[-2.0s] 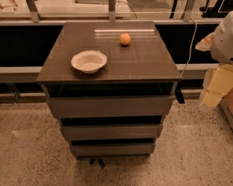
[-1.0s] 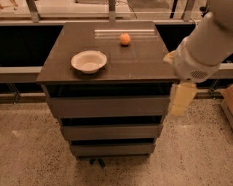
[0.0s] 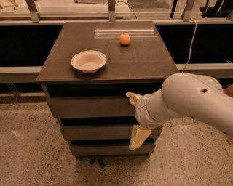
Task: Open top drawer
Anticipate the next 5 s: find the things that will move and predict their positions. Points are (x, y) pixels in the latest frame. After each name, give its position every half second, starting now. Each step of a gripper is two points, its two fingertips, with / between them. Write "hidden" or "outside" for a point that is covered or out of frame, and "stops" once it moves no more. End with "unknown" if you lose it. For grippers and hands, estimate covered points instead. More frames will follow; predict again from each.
grey top drawer: (110, 102) (110, 102) (110, 102) (110, 102) (110, 102) (110, 102) (110, 102) (110, 102) (110, 104) (110, 106) (110, 107)
robot gripper with yellow fingers: (127, 94)/(132, 148) (116, 89)/(121, 141) (115, 95)/(122, 144) (114, 101)/(124, 147) (112, 100)/(125, 142) (111, 96)/(122, 135) (110, 91)/(121, 128) (110, 96)/(117, 124) (110, 99)/(114, 121) (108, 100)/(116, 131) (107, 101)/(118, 141)

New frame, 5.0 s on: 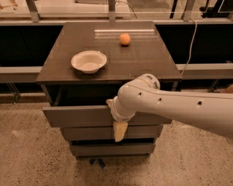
robot gripper with yellow fingers: (107, 101)/(118, 141) (104, 98)/(114, 144) (107, 98)/(117, 142) (110, 104)/(116, 134) (111, 104)/(115, 130) (110, 105)/(116, 131) (110, 105)/(119, 136) (112, 101)/(121, 136) (113, 97)/(122, 136) (110, 103)/(116, 128) (106, 106)/(110, 123)

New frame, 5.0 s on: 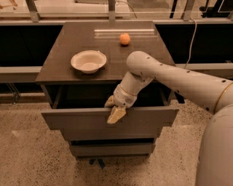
grey top drawer: (110, 109) (110, 114) (110, 117) stops
robot gripper with yellow fingers: (106, 106)/(110, 123) (103, 118)/(107, 132) (99, 119)/(110, 140) (98, 113)/(113, 144) (102, 112)/(111, 132) (107, 114)/(110, 121) (112, 116)/(115, 118) (116, 119)/(119, 121) (117, 121)/(120, 124) (116, 123)/(118, 126) (114, 125)/(117, 128)

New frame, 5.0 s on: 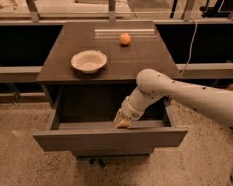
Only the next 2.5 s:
grey top drawer: (110, 118) (110, 120) (110, 122) (110, 124) stops
robot gripper with yellow fingers: (114, 125)/(117, 128) (111, 129)/(114, 132) (108, 133)/(110, 136) (107, 135)/(109, 139) (110, 134)/(113, 138) (116, 123)/(119, 127)

